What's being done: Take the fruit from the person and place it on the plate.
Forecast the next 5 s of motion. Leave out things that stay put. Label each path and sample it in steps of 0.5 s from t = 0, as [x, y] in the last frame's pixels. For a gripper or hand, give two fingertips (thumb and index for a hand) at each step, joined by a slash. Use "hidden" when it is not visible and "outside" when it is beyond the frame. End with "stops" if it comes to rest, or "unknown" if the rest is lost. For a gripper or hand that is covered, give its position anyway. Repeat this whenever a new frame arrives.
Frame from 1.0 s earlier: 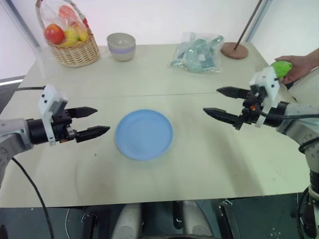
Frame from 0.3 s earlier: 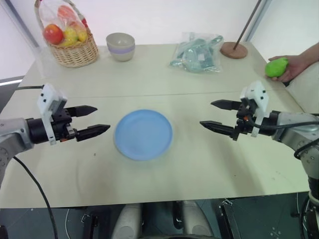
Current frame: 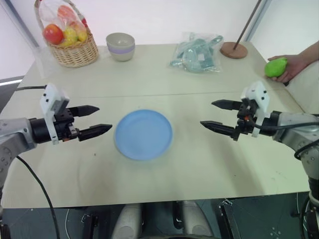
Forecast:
green pear: [276, 67] [223, 55] [141, 87] [140, 89] [139, 88] [139, 86] [139, 86] [136, 97] [126, 121] [135, 119] [146, 120]
left gripper: [100, 109]/[113, 125] [101, 103]/[115, 119] [105, 96]/[121, 111] [107, 96]/[122, 108] [136, 90]/[148, 101] [143, 86]/[154, 92] [143, 86]/[154, 91] [139, 96]/[148, 104] [129, 120]/[134, 135] [138, 122]/[142, 136] [138, 111]/[145, 123]
right gripper: [211, 103]/[200, 122] [212, 103]/[200, 121] [208, 93]/[195, 110] [193, 89]/[180, 107] [198, 84]/[184, 101] [201, 82]/[186, 100] [201, 82]/[186, 100] [201, 85]/[187, 104] [199, 93]/[187, 114] [199, 93]/[186, 113] [192, 109]/[184, 130]
person's hand: [268, 59]/[266, 73] [223, 44]/[215, 51] [150, 83]/[128, 78] [146, 86]/[127, 81] [146, 87]/[126, 80] [145, 85]/[126, 79] [142, 71]/[125, 68] [194, 58]/[186, 55] [273, 72]/[270, 72] stops

